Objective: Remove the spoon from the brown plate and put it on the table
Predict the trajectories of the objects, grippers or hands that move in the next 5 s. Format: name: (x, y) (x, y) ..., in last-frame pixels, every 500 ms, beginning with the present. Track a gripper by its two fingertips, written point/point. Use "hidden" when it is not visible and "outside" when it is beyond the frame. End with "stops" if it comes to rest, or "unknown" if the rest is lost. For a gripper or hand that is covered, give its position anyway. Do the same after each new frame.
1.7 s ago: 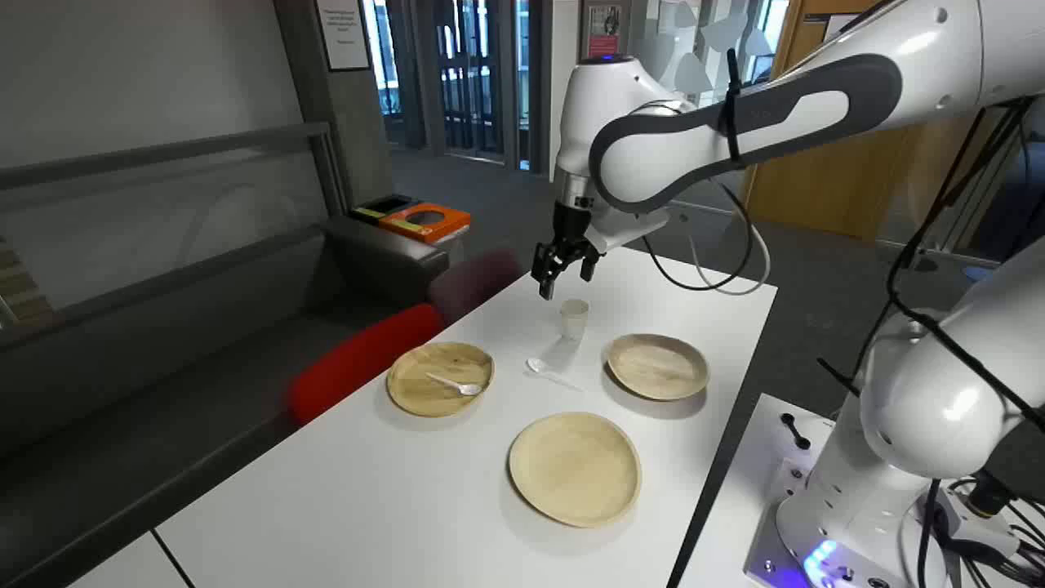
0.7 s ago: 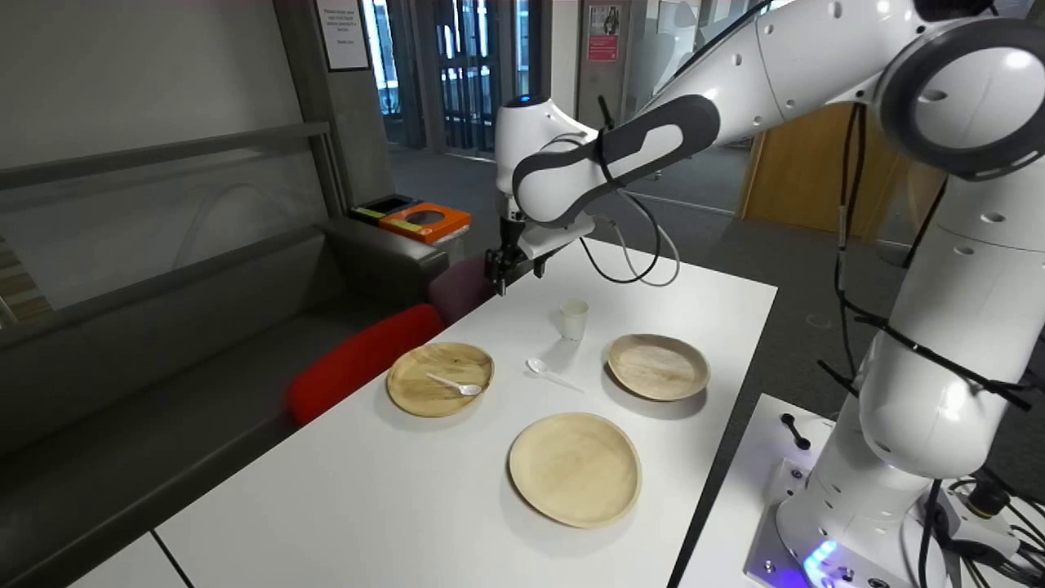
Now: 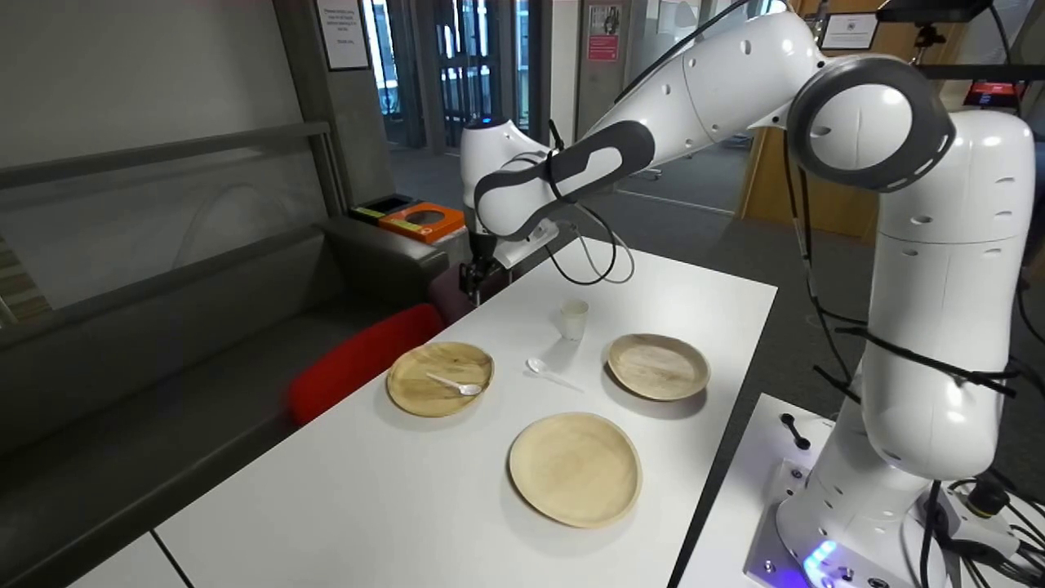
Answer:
gripper: (505, 283)/(477, 304) (506, 284)/(477, 305) (490, 295)/(462, 315) (476, 314)/(446, 333) (474, 326)/(446, 346) (475, 330)/(446, 349) (477, 337)/(449, 357) (481, 360)/(455, 381) (475, 362)/(448, 383) (470, 370)/(446, 389) (463, 375)/(450, 385)

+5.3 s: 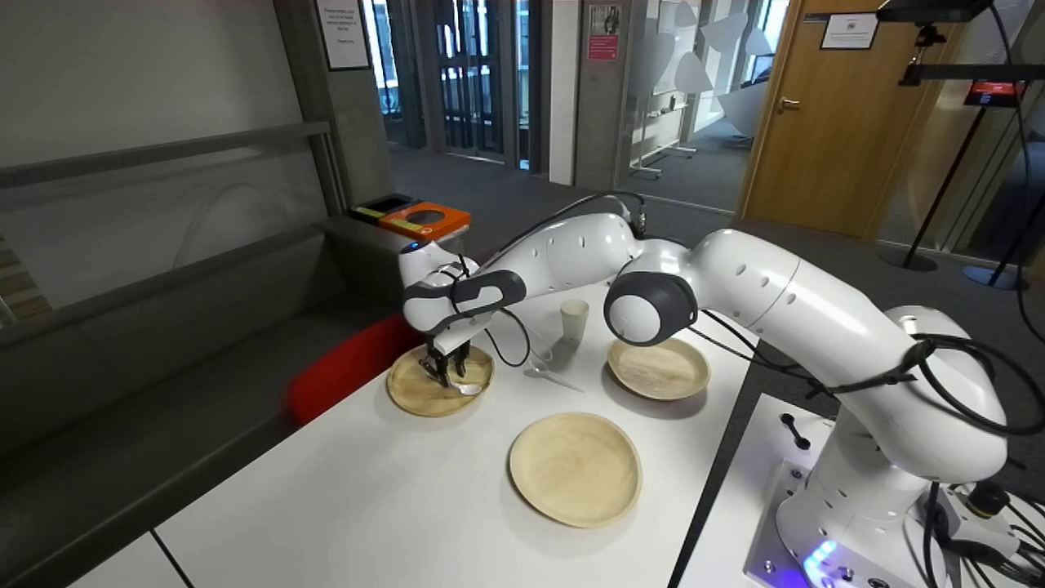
white plastic spoon: (457, 385) (457, 384) (457, 384) (456, 377) (461, 370) (473, 365) (488, 360) (503, 356) (509, 357) stops
gripper: (462, 374)/(449, 385) (459, 378)/(453, 383) (458, 379)/(454, 382) (455, 373)/(453, 374) (459, 367)/(457, 368) (470, 359)/(468, 361) (478, 348)/(476, 350) (505, 353)/(504, 355) (517, 352)/(518, 354) (515, 362)/(516, 364) (514, 368)/(516, 369)

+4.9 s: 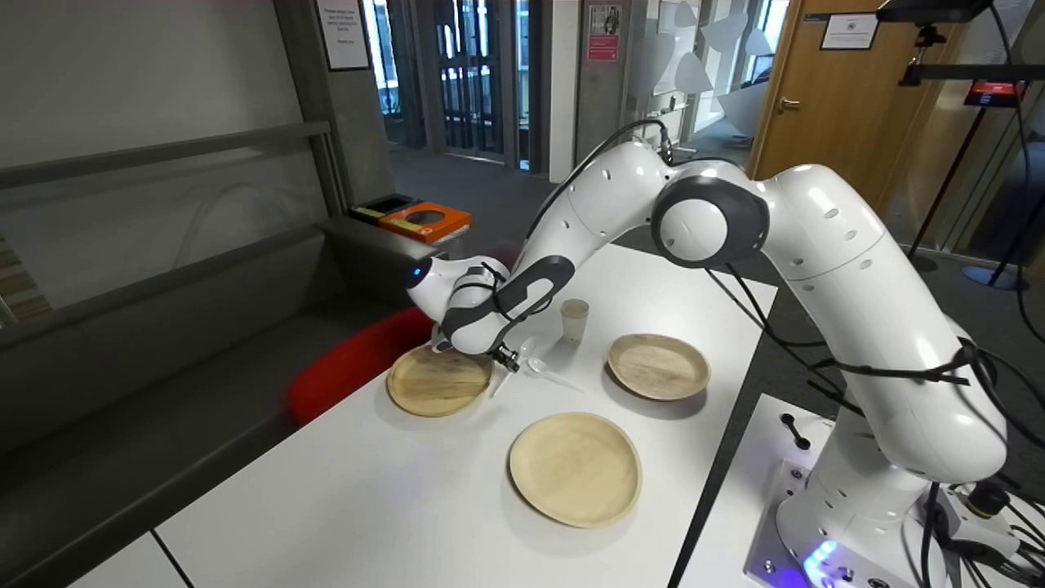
white plastic spoon: (513, 364) (509, 366) (506, 369) (503, 371) (503, 372) (501, 371) (511, 361) (518, 363) (529, 362) (544, 357) (559, 351)
gripper: (514, 367)/(516, 368) (518, 367)/(520, 368) (516, 367)/(519, 366) (506, 369)/(509, 369) (507, 370)/(509, 370) (504, 376)/(506, 375) (512, 359)/(515, 357) (517, 360)/(519, 358) (526, 379)/(527, 377) (544, 374)/(545, 372) (565, 352)/(566, 350)

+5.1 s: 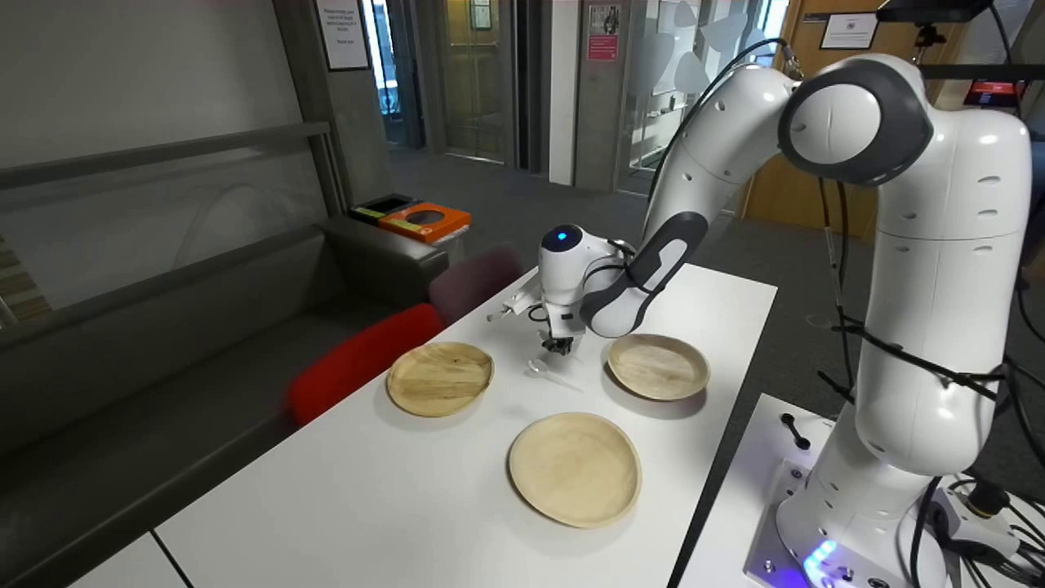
white plastic spoon: (563, 350) (553, 359) (546, 366) (545, 369) (543, 370) (542, 373) (543, 378) (544, 381) (541, 381) (536, 382) (532, 383)
gripper: (563, 352)/(565, 350) (549, 357)/(550, 355) (549, 368)/(551, 366) (548, 370)/(550, 368) (546, 369)/(548, 367) (544, 370)/(545, 368) (543, 378)/(544, 375) (543, 378)/(545, 375) (541, 379)/(543, 377) (535, 385)/(537, 384) (530, 387)/(533, 387)

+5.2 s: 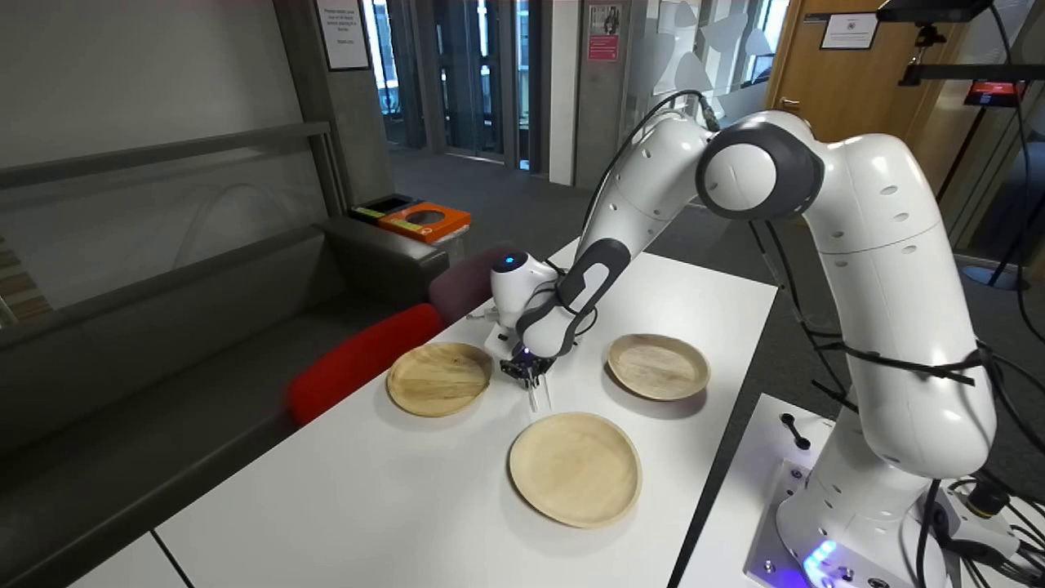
gripper: (531, 385)/(533, 385) (536, 381)/(539, 380) (542, 377)/(545, 376) (543, 378)/(546, 378) (543, 380)/(546, 380) (543, 381)/(546, 381) (542, 381)/(545, 381) (540, 381)/(543, 381) (534, 382)/(550, 380) (527, 380)/(561, 375) (527, 381)/(562, 375)

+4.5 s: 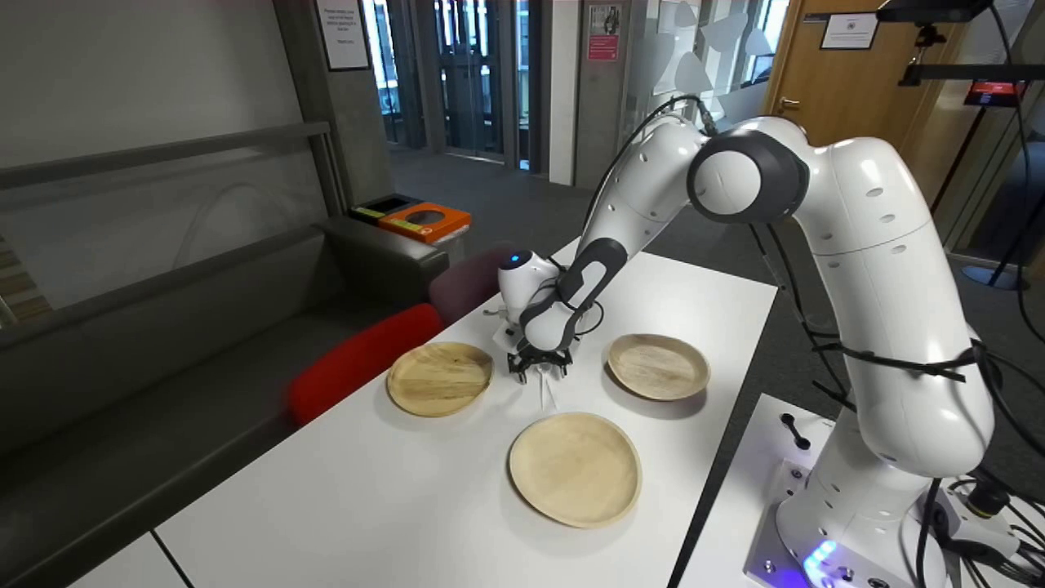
gripper: (526, 380)/(561, 375) (527, 381)/(562, 375) (528, 385)/(560, 379) (534, 382)/(547, 380) (533, 382)/(549, 379) (537, 382)/(545, 380) (533, 382)/(547, 379) (527, 382)/(554, 377) (536, 381)/(543, 380) stops

